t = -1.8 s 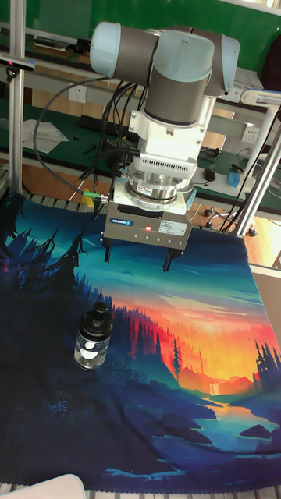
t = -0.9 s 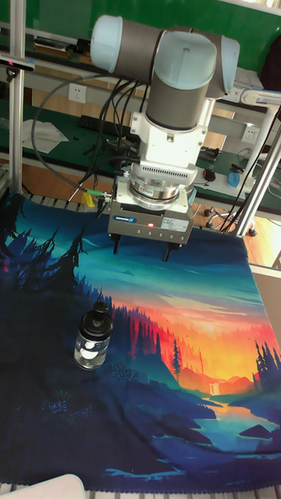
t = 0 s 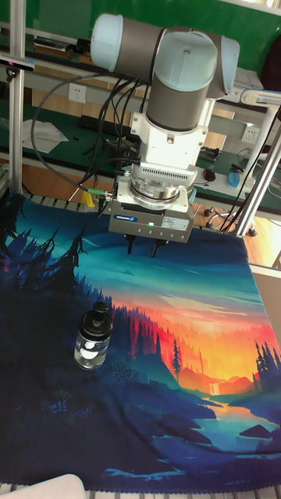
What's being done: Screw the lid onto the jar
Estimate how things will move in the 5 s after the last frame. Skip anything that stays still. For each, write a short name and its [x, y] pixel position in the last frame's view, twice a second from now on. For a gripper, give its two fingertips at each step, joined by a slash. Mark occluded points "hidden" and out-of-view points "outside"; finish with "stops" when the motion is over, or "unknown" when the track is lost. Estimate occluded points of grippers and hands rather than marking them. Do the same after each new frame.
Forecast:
black two-finger gripper: [129, 253]/[152, 257] [133, 254]/[149, 257] [136, 255]/[147, 257] [139, 258]/[147, 260] [139, 263]/[147, 264] [139, 263]/[147, 264] [139, 263]/[146, 264] [137, 262]/[148, 263] [133, 260]/[150, 262] [132, 259]/[150, 262] [136, 260]/[146, 261]

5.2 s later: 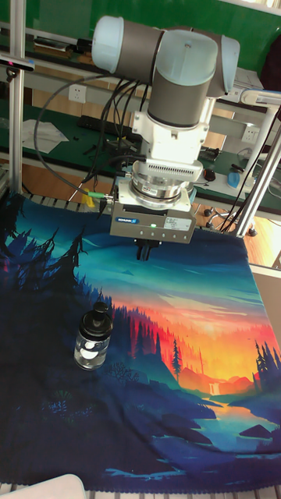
black two-finger gripper: [138, 260]/[146, 260] [139, 264]/[146, 265] [138, 265]/[145, 266] [139, 265]/[147, 266] [144, 264]/[151, 265] [146, 263]/[153, 265] [145, 264]/[153, 265] [144, 262]/[151, 263] [142, 266]/[150, 267] [142, 274]/[149, 275] [140, 293]/[146, 294]

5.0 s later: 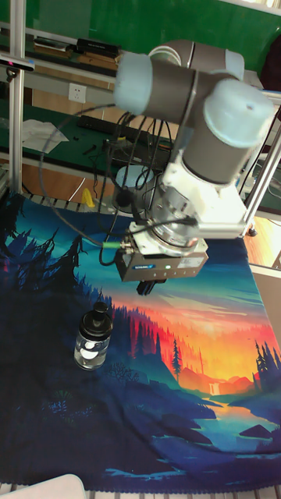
black two-finger gripper: [140, 293]/[146, 294] [131, 297]/[136, 297] [127, 296]/[131, 295] [124, 294]/[127, 292] [122, 292]/[123, 289] [123, 307]/[122, 303] [120, 308]/[118, 304] [114, 301]/[112, 297] [118, 297]/[117, 293] [125, 291]/[125, 287] [129, 287]/[131, 283]

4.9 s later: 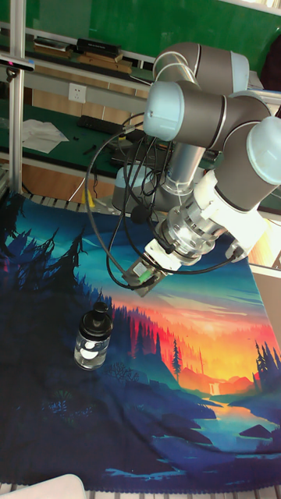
black two-finger gripper: [129, 287]/[130, 283] [130, 286]/[133, 280] [129, 284]/[134, 274] [129, 284]/[136, 269] [127, 284]/[136, 266] [124, 291]/[134, 270] [122, 309]/[131, 286] [116, 321]/[124, 295] [109, 326]/[115, 298] [104, 327]/[109, 300] [98, 329]/[103, 302]

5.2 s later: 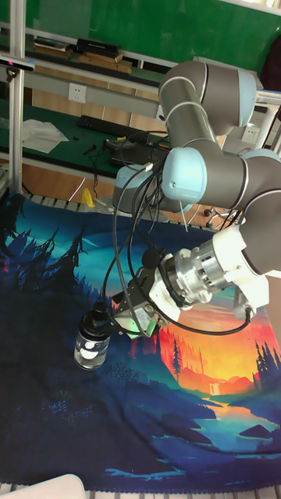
black two-finger gripper: [96, 330]/[101, 303] [94, 329]/[99, 304] [92, 329]/[97, 305] [90, 327]/[96, 306] [89, 325]/[94, 307] [91, 324]/[94, 310] [91, 322]/[94, 312] [91, 321]/[93, 313] [90, 320]/[92, 313] [90, 319]/[92, 312] [91, 318]/[93, 311]

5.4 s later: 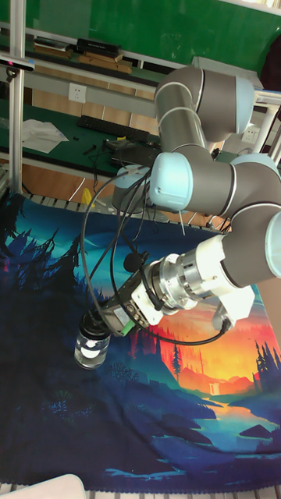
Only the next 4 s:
black pump lid: [96, 323] [97, 323] [99, 323] [99, 324] [100, 324] [100, 325] stops
clear glass jar: [92, 347] [93, 347] [94, 346] [95, 348] [95, 349] [96, 351] stops
black two-finger gripper: [91, 317]/[94, 310] [93, 316]/[96, 310] [95, 315]/[98, 310] stops

